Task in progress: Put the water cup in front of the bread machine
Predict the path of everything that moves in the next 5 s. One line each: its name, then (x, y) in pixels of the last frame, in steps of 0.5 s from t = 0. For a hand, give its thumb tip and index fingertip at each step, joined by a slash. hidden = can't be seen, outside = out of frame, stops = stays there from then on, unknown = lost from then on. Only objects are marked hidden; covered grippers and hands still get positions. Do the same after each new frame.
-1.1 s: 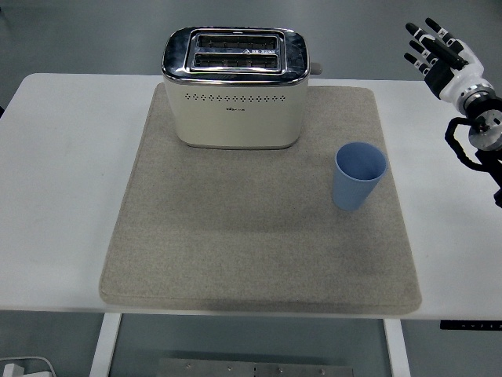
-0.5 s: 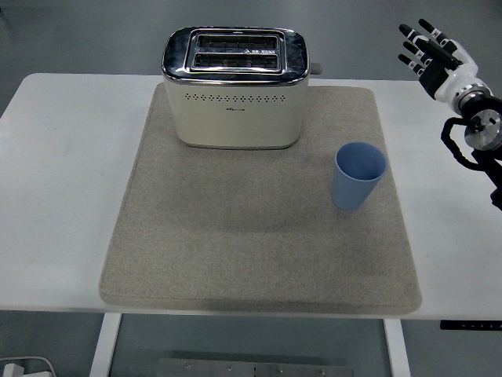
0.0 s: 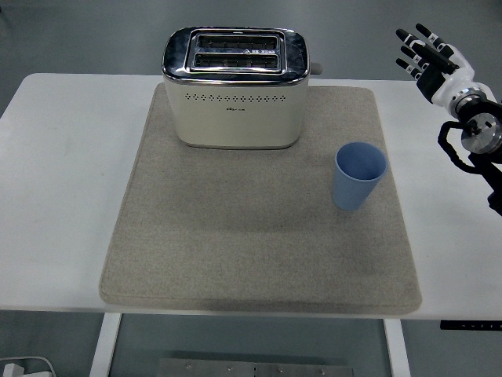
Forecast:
blue plastic cup: (358, 175) (358, 175) (358, 175) (358, 175) (358, 175) (358, 175) (358, 175) (354, 176) (354, 175) (352, 176) (345, 172)
black and white robot hand: (398, 31)/(417, 26) (408, 28)/(432, 24) (403, 52)/(425, 21) (425, 125)/(436, 77) (407, 186)/(412, 131) (384, 197)/(390, 146) (366, 196)/(372, 146) (354, 197)/(362, 145) (347, 192)/(351, 140) (340, 193)/(343, 140) (333, 190)/(333, 139)

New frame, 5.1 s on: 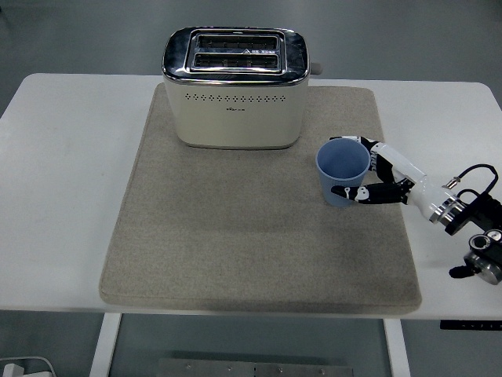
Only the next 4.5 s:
blue plastic cup: (343, 171) (303, 156) (245, 162) (232, 157) (234, 161) (242, 165) stops
black and white robot hand: (332, 189)/(330, 139) (293, 173)/(291, 122) (234, 176)/(236, 128) (221, 173)/(223, 123) (219, 174)/(222, 120) (232, 165)/(234, 108) (292, 135)/(298, 78) (375, 95)/(388, 40) (432, 52)/(458, 9) (446, 39)/(476, 0)

